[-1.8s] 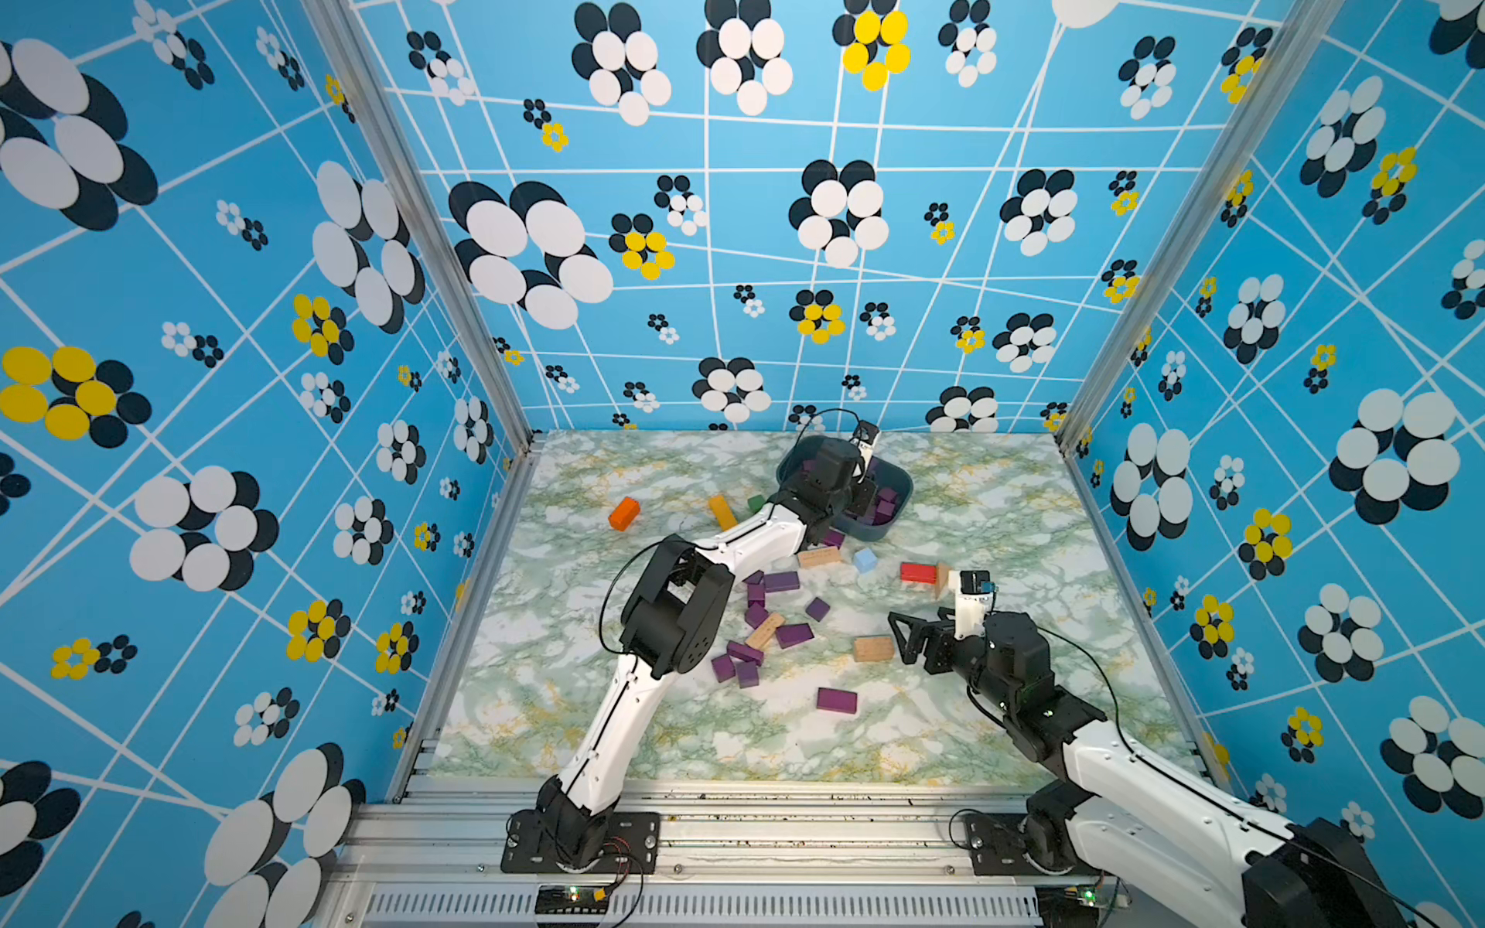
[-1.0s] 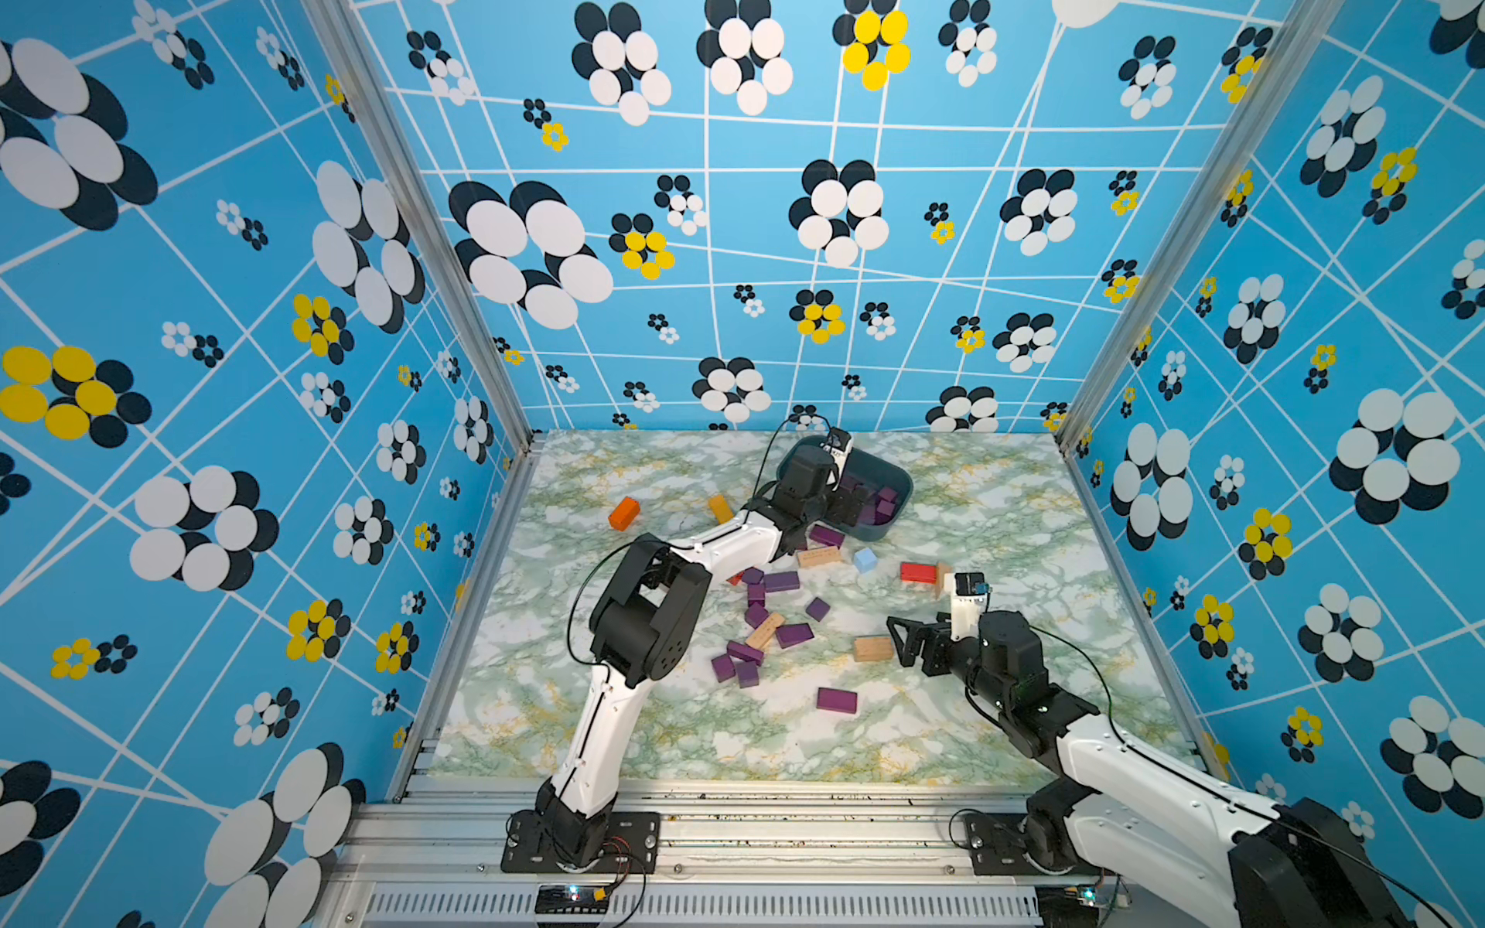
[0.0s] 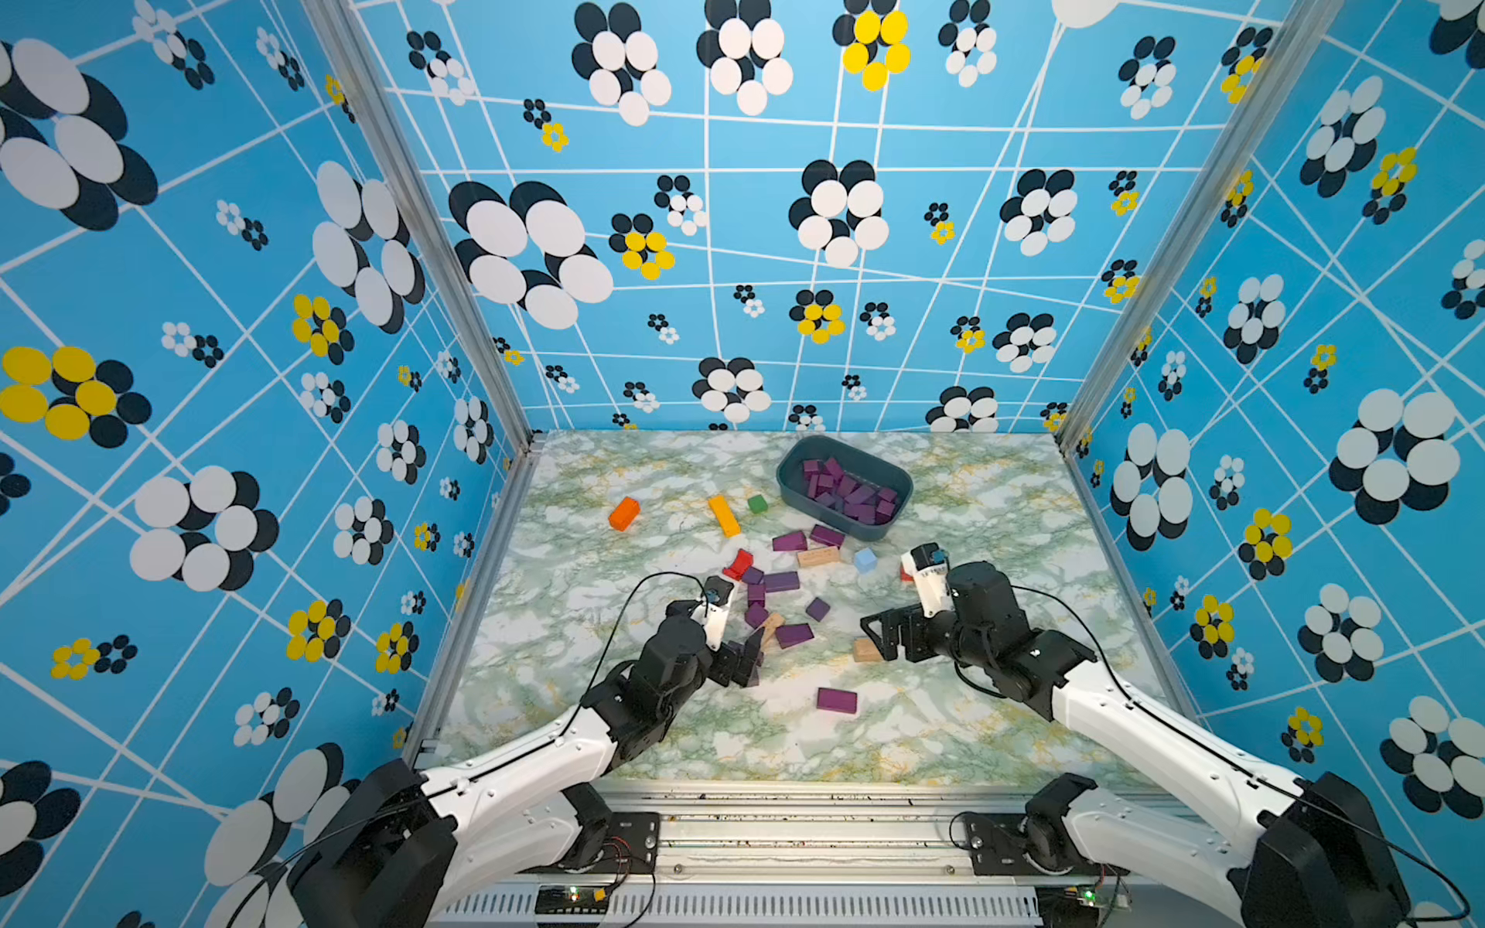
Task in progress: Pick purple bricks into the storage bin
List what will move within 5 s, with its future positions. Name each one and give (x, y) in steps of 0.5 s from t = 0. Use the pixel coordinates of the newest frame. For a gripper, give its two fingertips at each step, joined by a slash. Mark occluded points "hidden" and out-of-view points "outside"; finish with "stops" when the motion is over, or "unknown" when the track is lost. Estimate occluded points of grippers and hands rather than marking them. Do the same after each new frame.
robot's right gripper: (863, 623)/(909, 611) (836, 677)/(881, 666) (824, 688)/(865, 682) (813, 694)/(854, 690) (812, 699)/(854, 695) (818, 703)/(861, 700) (819, 709)/(858, 706) (805, 707)/(845, 704) (803, 697)/(842, 692) (801, 691)/(841, 683) (807, 680)/(842, 675)

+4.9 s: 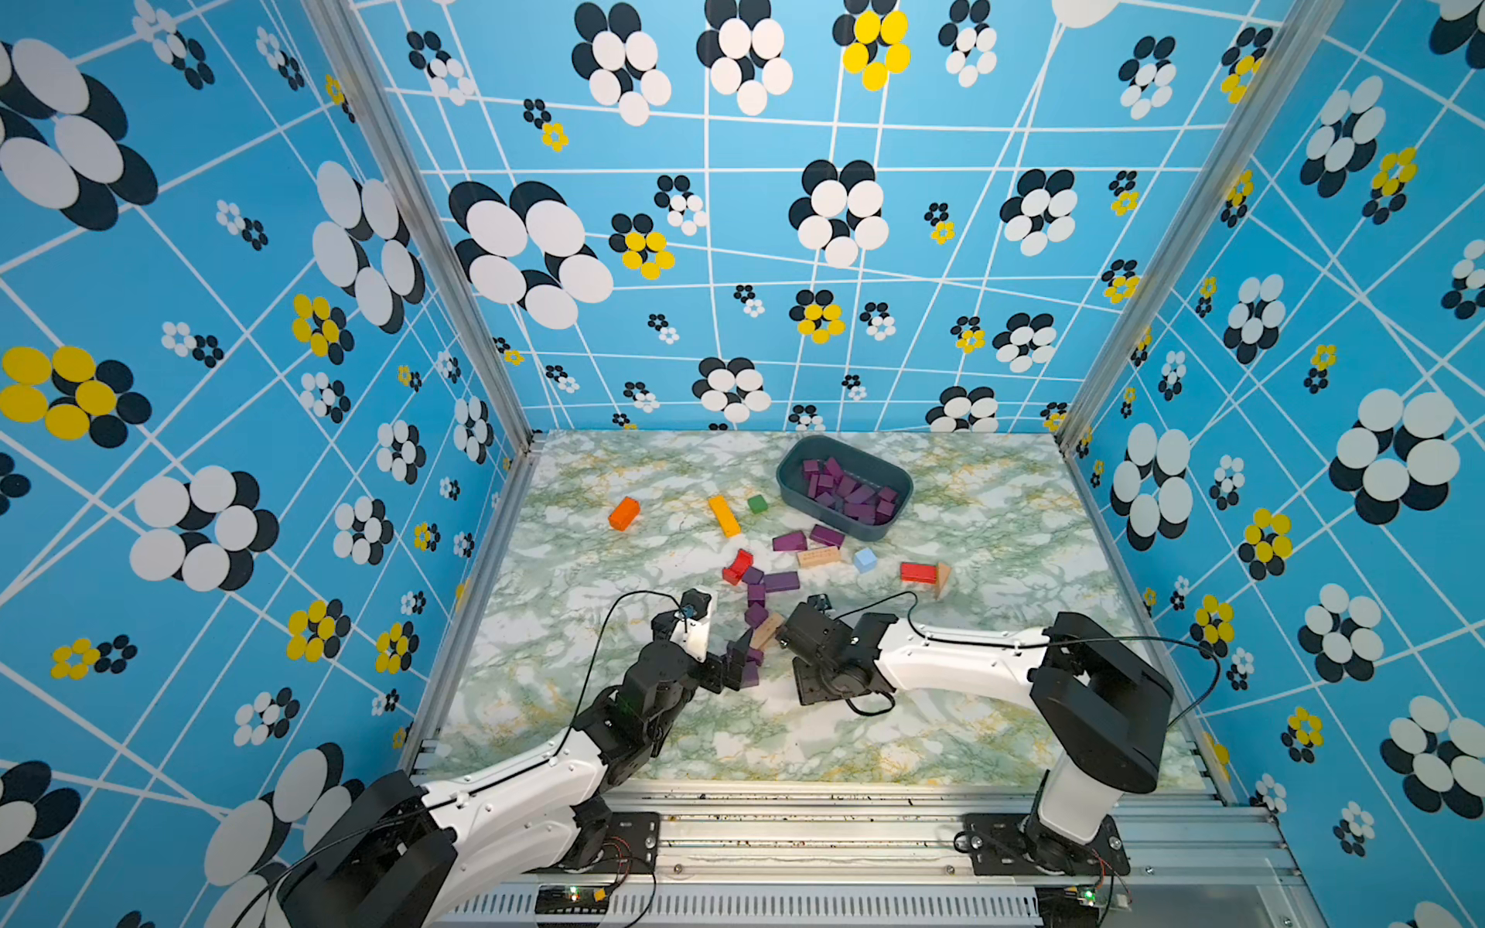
robot's left gripper: (696, 607)/(751, 630) (696, 608)/(751, 630) (694, 608)/(750, 629) (693, 610)/(748, 630) (691, 610)/(747, 629) (688, 605)/(744, 622) (686, 603)/(743, 621) (692, 613)/(746, 637) (709, 615)/(760, 641) (715, 623)/(765, 646) (726, 632)/(769, 652)
robot's right gripper: (804, 684)/(839, 678) (817, 651)/(851, 647) (811, 563)/(844, 563) (816, 498)/(845, 503) (837, 463)/(876, 475) (856, 498)/(906, 510) (864, 574)/(912, 581) (846, 572)/(888, 579) (835, 580)/(875, 588) (844, 606)/(888, 601) (846, 613)/(888, 600)

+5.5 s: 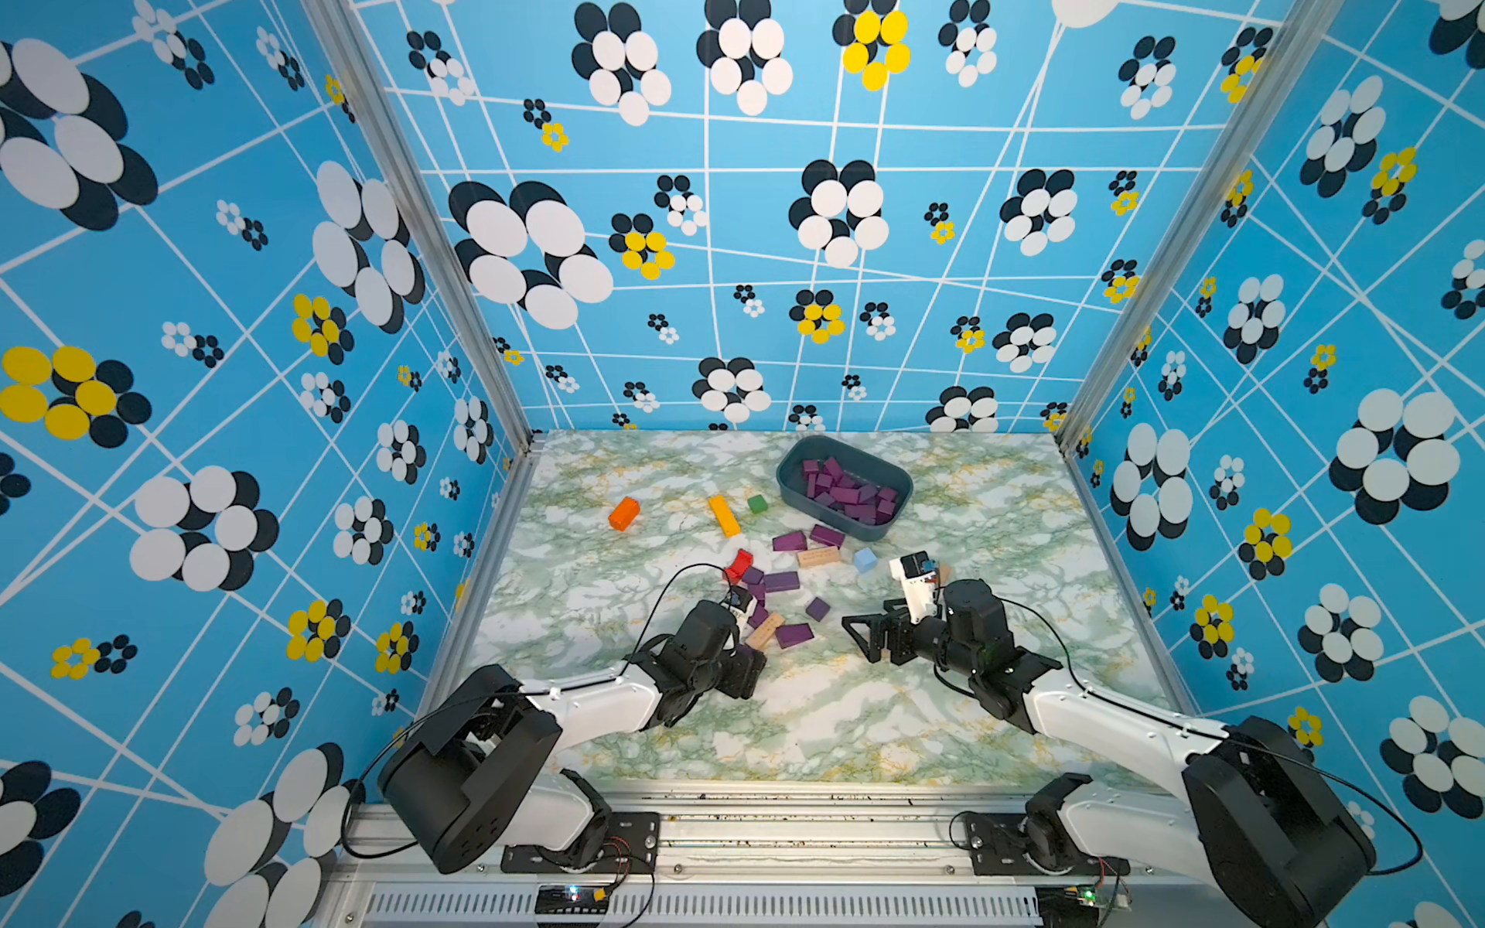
robot's left gripper: (727, 644)/(764, 663) (731, 638)/(765, 657) (733, 636)/(764, 655) (733, 636)/(764, 655) (731, 630)/(763, 648) (736, 607)/(768, 626) (766, 559)/(799, 576) (807, 503)/(839, 520) (818, 465)/(848, 477) (812, 453)/(860, 473) (779, 474)/(832, 496)

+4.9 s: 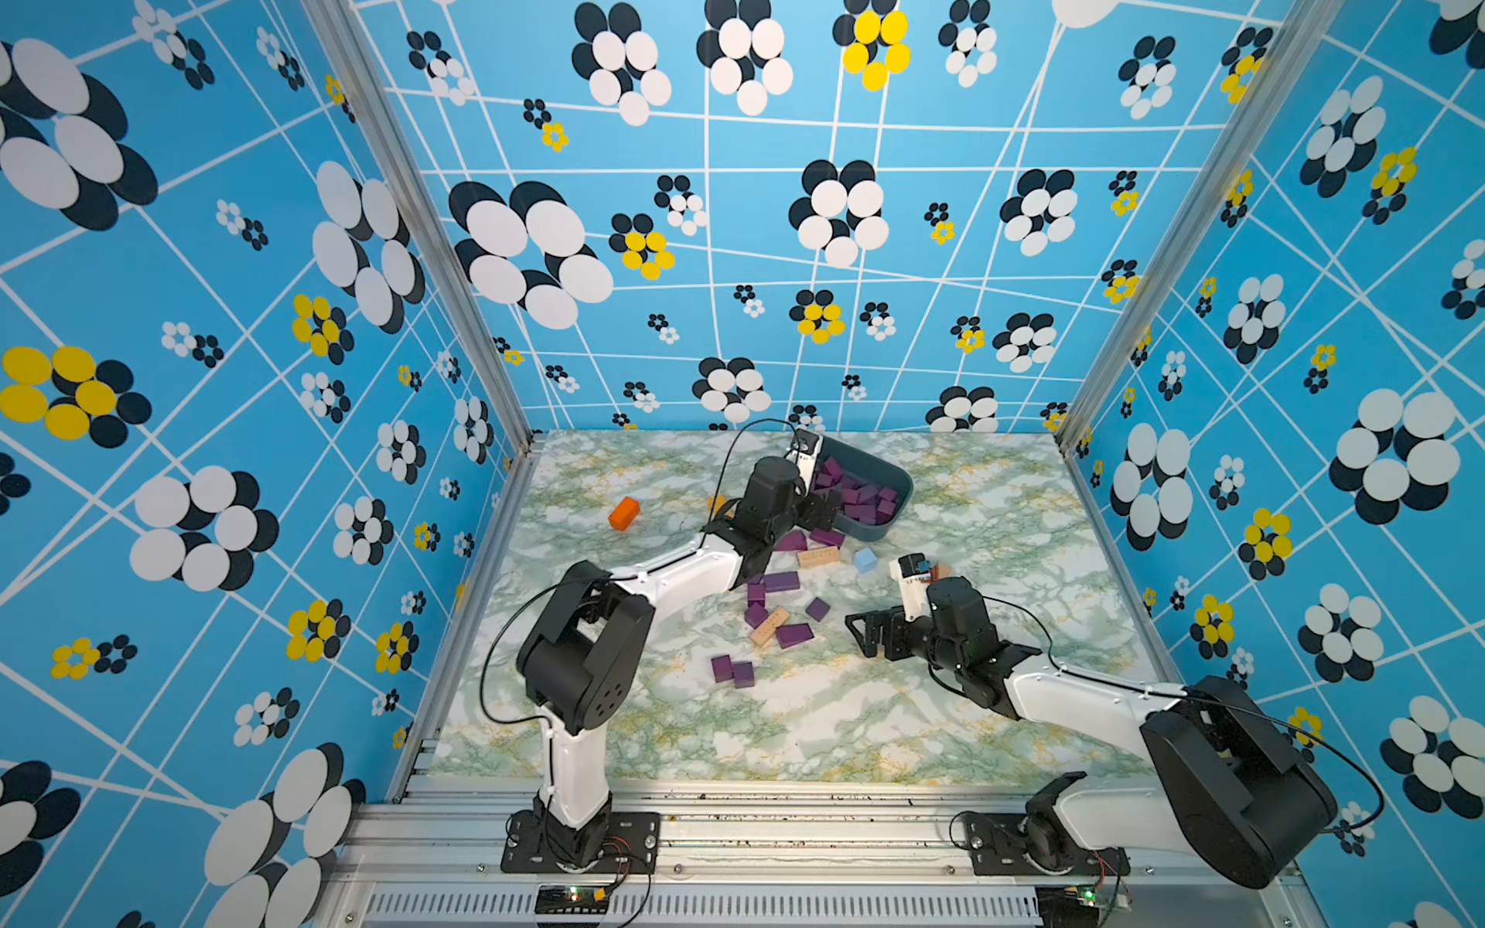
small purple cube: (817, 608) (817, 608) (817, 608) (817, 608) (817, 608) (817, 608) (817, 608) (819, 606) (823, 594) (844, 535) (862, 488)
robot's left gripper: (788, 466)/(839, 487) (731, 541)/(786, 564) (720, 583)/(772, 610) (718, 603)/(770, 632) (729, 599)/(779, 631) (725, 598)/(775, 629) (724, 598)/(774, 629) (721, 598)/(772, 628) stops
robot's right gripper: (847, 620)/(891, 612) (845, 622)/(889, 614) (844, 614)/(876, 606) (823, 604)/(853, 594) (821, 604)/(846, 596) (815, 611)/(840, 603) (810, 614)/(834, 604) (813, 610)/(829, 603) (814, 601)/(829, 596) (847, 488)/(859, 492) (850, 487)/(879, 495)

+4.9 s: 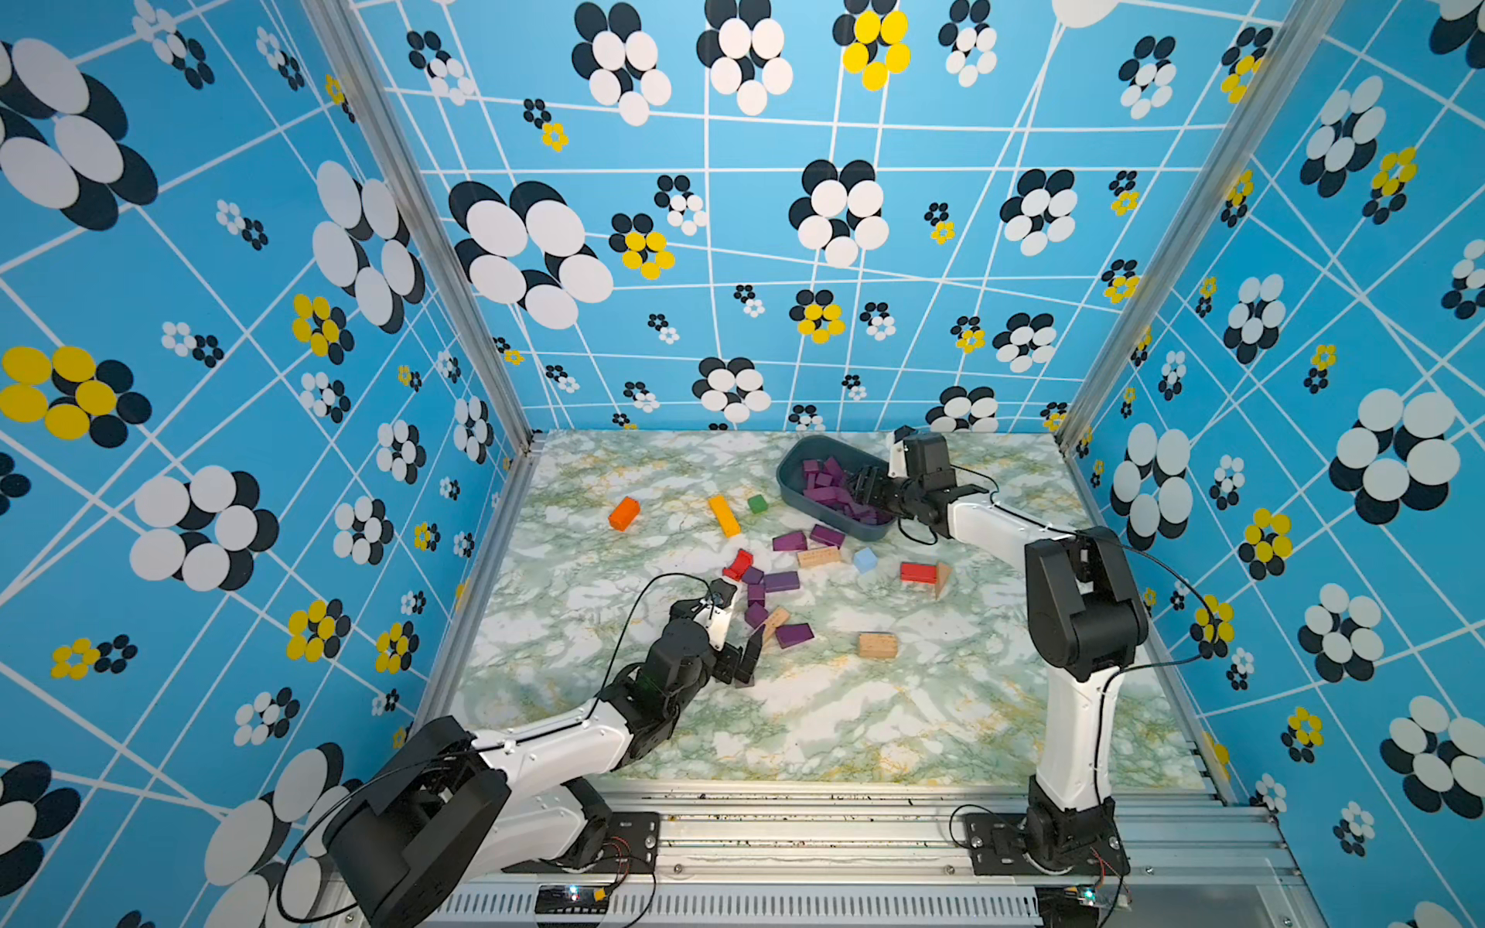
robot's left gripper: (710, 600)/(763, 628) (721, 598)/(772, 624) (741, 607)/(769, 623) (747, 610)/(768, 622) (748, 611)/(768, 622) (747, 610)/(773, 624) (747, 610)/(775, 624) (742, 606)/(772, 618) (735, 604)/(766, 614) stops
robot's right gripper: (846, 483)/(873, 492) (868, 520)/(902, 519) (874, 588)/(904, 587) (881, 598)/(910, 598) stops

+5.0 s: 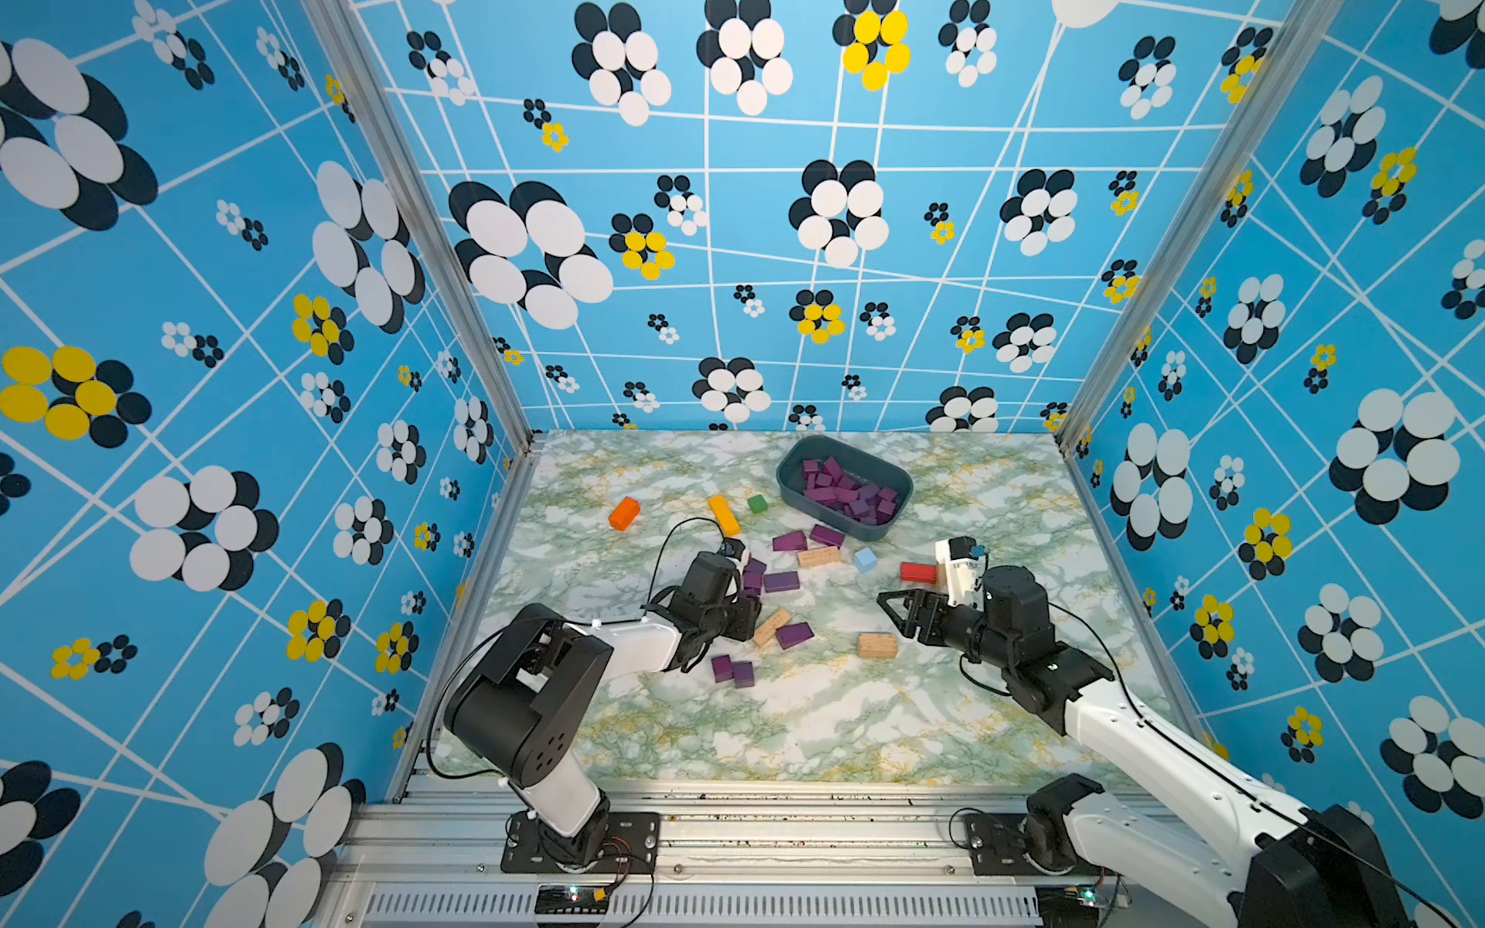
notched purple brick: (752, 603) (752, 603) hidden hidden hidden hidden hidden (840, 490) stops
robot's left gripper: (731, 600)/(760, 608) (733, 592)/(760, 596) (739, 600)/(760, 602) (754, 590)/(771, 594) (804, 530)/(821, 536) (846, 483)/(861, 490) (830, 458)/(876, 480) (792, 478)/(846, 501) (714, 569)/(771, 593) (679, 624)/(735, 648) (681, 627)/(737, 650)
robot's right gripper: (879, 598)/(904, 601) (880, 598)/(905, 602) (879, 598)/(904, 603) (877, 600)/(906, 604) (877, 607)/(916, 614) (889, 615)/(930, 624) (906, 617)/(949, 628) (922, 615)/(971, 630) (880, 602)/(929, 613) (804, 615)/(844, 615) (785, 630)/(812, 629)

